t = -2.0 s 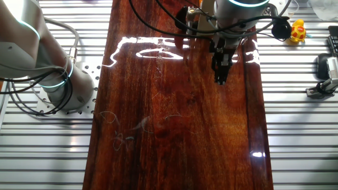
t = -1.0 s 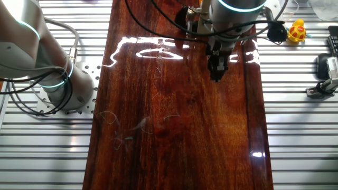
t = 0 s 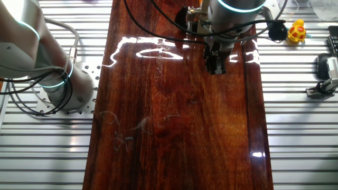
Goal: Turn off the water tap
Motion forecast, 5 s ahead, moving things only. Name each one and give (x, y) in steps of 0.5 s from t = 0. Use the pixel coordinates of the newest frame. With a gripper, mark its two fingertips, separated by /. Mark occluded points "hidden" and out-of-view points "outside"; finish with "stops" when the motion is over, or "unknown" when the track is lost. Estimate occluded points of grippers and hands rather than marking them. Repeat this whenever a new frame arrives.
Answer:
black robot gripper: (217, 73)/(215, 60) (218, 74)/(215, 60) (218, 75)/(215, 61) (220, 71)/(216, 58) (222, 59)/(217, 47) (222, 50)/(217, 38) (220, 45)/(215, 34) (215, 39)/(210, 29) (213, 37)/(209, 29) (211, 35)/(207, 28) (211, 36)/(209, 33)

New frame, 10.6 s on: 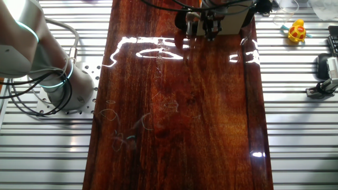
black robot gripper: (211, 41)/(209, 38) (210, 42)/(208, 39) (209, 44)/(207, 41) (207, 47)/(205, 44) (204, 50)/(202, 47) (203, 51)/(202, 48) (203, 52)/(202, 49) (207, 52)/(205, 48) (209, 51)/(205, 43) (209, 49)/(204, 39) (209, 57)/(203, 45)

